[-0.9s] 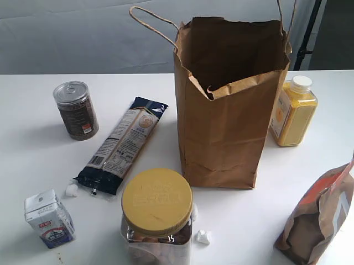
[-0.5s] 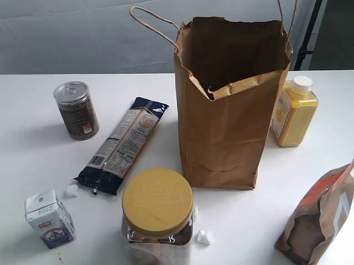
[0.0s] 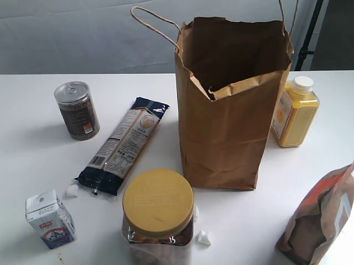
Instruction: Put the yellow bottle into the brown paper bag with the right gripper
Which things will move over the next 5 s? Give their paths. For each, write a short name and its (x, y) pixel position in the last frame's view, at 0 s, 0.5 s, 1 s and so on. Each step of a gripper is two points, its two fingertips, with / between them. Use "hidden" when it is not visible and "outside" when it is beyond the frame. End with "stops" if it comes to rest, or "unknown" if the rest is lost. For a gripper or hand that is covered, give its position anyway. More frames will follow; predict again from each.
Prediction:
yellow bottle with white cap: (294, 113) (294, 113) (294, 113) (298, 109) (322, 95) (344, 90) (310, 62) (282, 31) (252, 23) (228, 44) hidden
brown paper bag with handles: (228, 103) (228, 103) (228, 103) (228, 103) (228, 103) (228, 103) (228, 103) (228, 103) (228, 103) (226, 96) (224, 86)
robot's right gripper: outside (299, 102)/(335, 102) (287, 105)/(319, 103) (285, 109)/(310, 109) (312, 87)/(343, 87) outside (329, 44)/outside outside/(302, 9) outside (223, 13)/(250, 18) (241, 1)/(241, 1)

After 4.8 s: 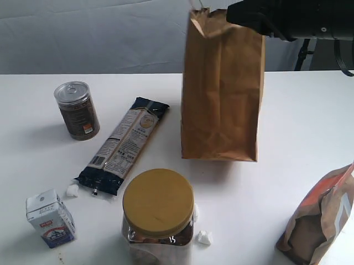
brown paper bag with handles: (222, 86) (227, 87) (230, 87) stops
robot's right gripper: (228, 16)/(235, 17) (283, 4)/(283, 4) (340, 88)/(340, 88) outside outside outside outside outside stops

